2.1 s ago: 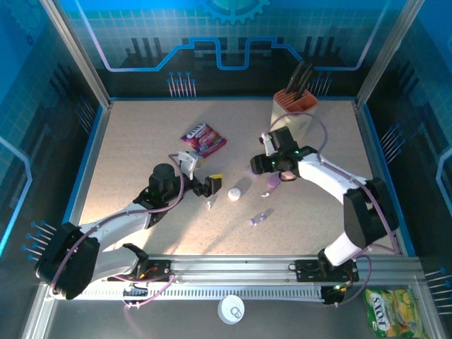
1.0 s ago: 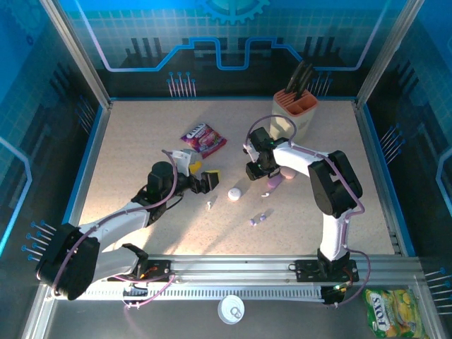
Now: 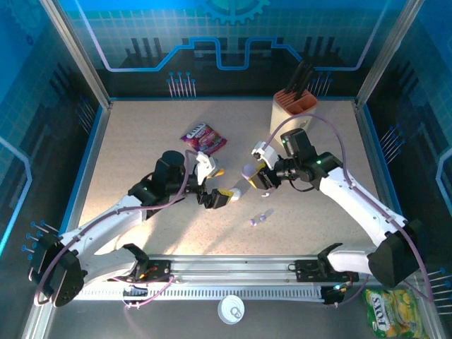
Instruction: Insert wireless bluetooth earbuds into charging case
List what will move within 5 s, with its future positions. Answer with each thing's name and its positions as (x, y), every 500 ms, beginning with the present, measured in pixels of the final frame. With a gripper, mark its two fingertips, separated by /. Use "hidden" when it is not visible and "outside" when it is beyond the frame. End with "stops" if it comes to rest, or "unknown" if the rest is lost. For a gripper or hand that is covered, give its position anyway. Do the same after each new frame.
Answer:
lavender earbud charging case: (249, 172) (239, 184) (234, 190) (233, 191) (233, 191) (233, 191) (234, 191) (234, 190) (235, 190) (235, 187) (230, 176)
robot's left gripper: (223, 172)/(232, 195) (232, 182)/(233, 204) (234, 188)/(234, 204) (234, 189)/(234, 202) (234, 188)/(234, 204) (234, 186)/(234, 203) (234, 186)/(234, 202) (234, 189)/(234, 200) (234, 189)/(234, 198) (233, 190)/(234, 199) (230, 183)/(232, 192)
robot's right gripper: (251, 174)/(256, 168) (240, 190)/(242, 182) (238, 193)/(240, 185) (237, 194)/(239, 187) (237, 194)/(239, 187) (237, 194)/(239, 187) (238, 193)/(239, 186) (238, 193)/(239, 186) (238, 191)/(243, 176) (245, 175)/(253, 163) (252, 164)/(263, 153)

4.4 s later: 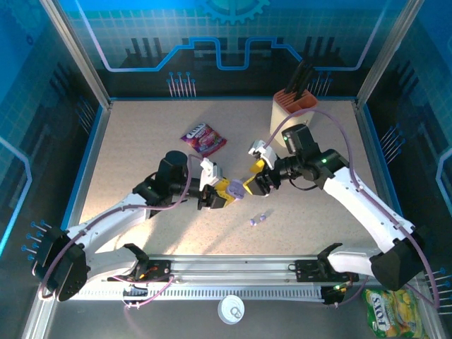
lavender earbud charging case: (236, 189) (231, 178) (225, 167) (213, 148) (204, 136) (203, 135) (203, 135) (204, 136) (204, 136) (207, 140) (221, 154)
robot's left gripper: (233, 189)/(233, 198) (232, 186)/(233, 195) (223, 168)/(227, 177) (211, 151)/(215, 158) (201, 139)/(206, 145) (201, 139)/(206, 145) (202, 139)/(206, 145) (202, 139)/(206, 145) (203, 140)/(207, 146) (203, 142)/(207, 148) (219, 157)/(223, 164)
robot's right gripper: (244, 180)/(251, 166) (249, 169)/(259, 156) (270, 171)/(283, 172) (261, 210)/(277, 208) (249, 210)/(258, 206) (245, 215)/(252, 211) (247, 218)/(251, 214) (248, 217)/(251, 215) (250, 213)/(253, 212) (248, 204)/(252, 204) (259, 182)/(263, 182)

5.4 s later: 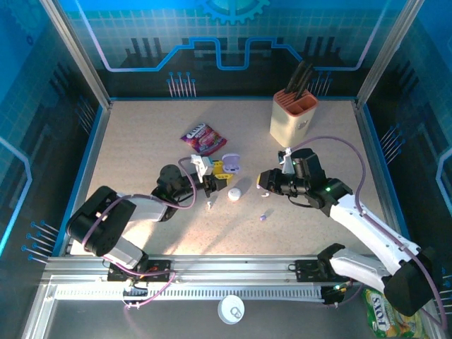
lavender earbud charging case: (231, 164) (239, 171) (242, 172) (243, 173) stops
purple wireless earbud: (258, 186) (248, 176) (244, 174) (241, 175) (240, 175) (241, 176) stops
robot's left gripper: (229, 166)/(232, 173) (237, 174)/(240, 182) (240, 173)/(243, 181) stops
robot's right gripper: (260, 174)/(262, 175) (250, 163)/(252, 165) (246, 162)/(248, 164) (242, 163)/(244, 165) (241, 164)/(242, 165) (244, 164)/(247, 167) (246, 166)/(250, 168) (246, 167)/(248, 168) (247, 170)/(249, 171) stops

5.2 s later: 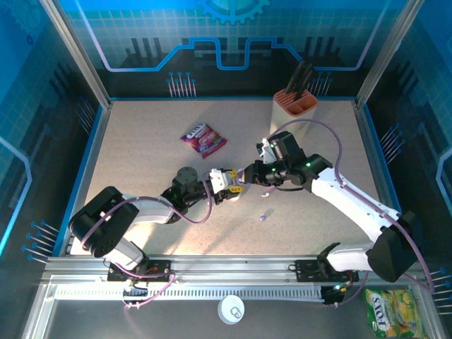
lavender earbud charging case: (243, 177) (243, 178) (243, 177) (238, 169) (230, 170) (223, 170) (220, 168) (214, 167) (200, 158) (198, 156) (206, 165)
purple wireless earbud: (240, 180) (240, 181) (240, 180) (235, 173) (227, 175) (220, 175) (217, 173) (211, 173) (199, 164) (196, 162) (204, 170)
robot's left gripper: (241, 177)/(243, 185) (241, 177)/(243, 186) (241, 175)/(244, 184) (232, 171)/(236, 179) (224, 173)/(228, 181) (221, 173)/(225, 180) (217, 171)/(222, 178) (210, 171)/(216, 177) (196, 161)/(202, 166) stops
robot's right gripper: (244, 172)/(247, 173) (243, 173)/(246, 174) (241, 170)/(249, 172) (264, 192)/(272, 194) (260, 205)/(269, 207) (257, 209)/(266, 210) (254, 218)/(264, 219) (255, 215)/(265, 212) (253, 217)/(259, 211) (255, 220)/(259, 215) (256, 218)/(259, 215)

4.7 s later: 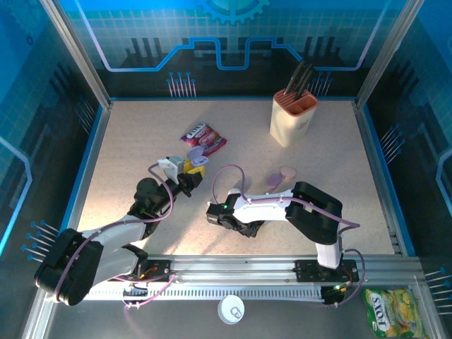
lavender earbud charging case: (198, 156) (211, 170) (224, 185) (233, 192) (236, 193) (238, 193) (238, 192) (238, 191) stops
purple wireless earbud: (196, 162) (209, 175) (221, 189) (229, 196) (233, 196) (234, 196) (234, 194) stops
robot's left gripper: (196, 162)/(202, 166) (198, 164)/(205, 169) (220, 185)/(224, 192) (233, 197)/(235, 205) (235, 194)/(237, 203) (236, 193)/(238, 202) (236, 192)/(238, 201) (237, 192)/(239, 201) (235, 189)/(238, 198) stops
robot's right gripper: (256, 219)/(259, 215) (256, 216)/(258, 213) (254, 192)/(258, 191) (241, 186)/(244, 185) (244, 189)/(247, 188) (241, 190)/(244, 189) (241, 190)/(249, 188) (235, 176)/(247, 171) (234, 184)/(242, 179) (239, 177)/(248, 173) (237, 177)/(245, 173)

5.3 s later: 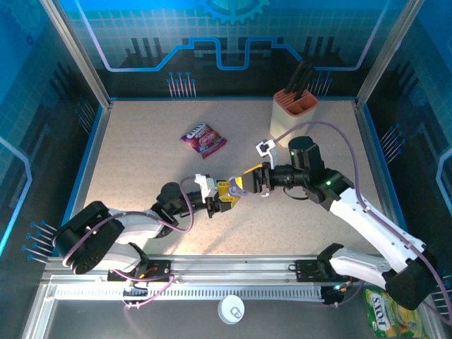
lavender earbud charging case: (238, 187) (237, 188) (235, 183) (234, 180) (239, 179) (244, 176) (239, 176) hidden hidden hidden hidden
robot's left gripper: (236, 188)/(239, 196) (236, 186)/(238, 195) (234, 181)/(237, 189) (233, 177)/(237, 186) (228, 172)/(239, 198) (217, 183)/(229, 206) (208, 185)/(224, 205) (210, 180)/(228, 197) (225, 184)/(240, 203) (230, 186)/(239, 202) (231, 189)/(237, 200)
robot's right gripper: (236, 173)/(245, 169) (230, 180)/(238, 174) (241, 175)/(249, 176) (235, 172)/(237, 174) (243, 171)/(245, 173) (247, 168)/(251, 169) (239, 167)/(244, 169) (249, 160)/(263, 162) (283, 172)/(299, 175) (287, 179)/(303, 182) (287, 182)/(303, 185)

